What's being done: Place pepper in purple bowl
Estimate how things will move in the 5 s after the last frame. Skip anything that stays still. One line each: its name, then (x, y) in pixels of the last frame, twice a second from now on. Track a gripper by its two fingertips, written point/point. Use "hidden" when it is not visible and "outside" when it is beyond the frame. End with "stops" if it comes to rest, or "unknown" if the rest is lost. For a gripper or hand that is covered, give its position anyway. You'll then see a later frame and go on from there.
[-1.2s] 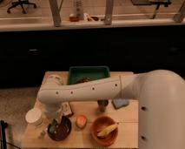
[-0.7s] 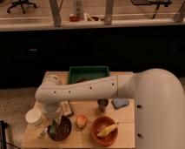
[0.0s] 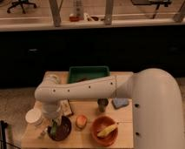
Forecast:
green pepper: (54, 128) (56, 127) (59, 127) stops
robot's right gripper: (62, 126)/(45, 128) (66, 124)/(41, 128) (67, 123)/(42, 128) (66, 123)/(41, 128) (66, 122)/(41, 127) (66, 120)/(41, 125) stops

